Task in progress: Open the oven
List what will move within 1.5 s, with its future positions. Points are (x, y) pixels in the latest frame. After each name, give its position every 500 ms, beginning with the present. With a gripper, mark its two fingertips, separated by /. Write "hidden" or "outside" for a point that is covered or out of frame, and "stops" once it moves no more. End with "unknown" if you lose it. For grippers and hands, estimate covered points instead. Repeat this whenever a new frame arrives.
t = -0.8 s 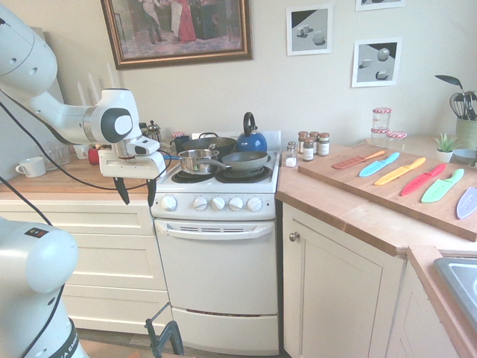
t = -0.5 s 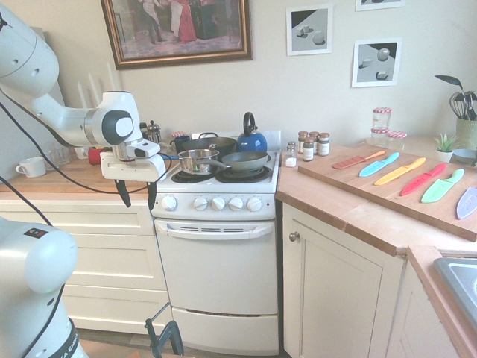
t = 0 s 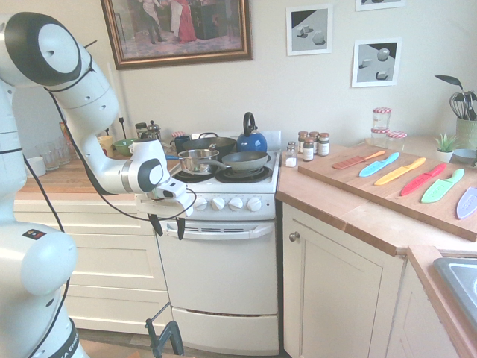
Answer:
robot gripper: (161, 236)/(180, 239) (176, 233)/(196, 235) (188, 233)/(208, 234) (188, 239)/(209, 240)

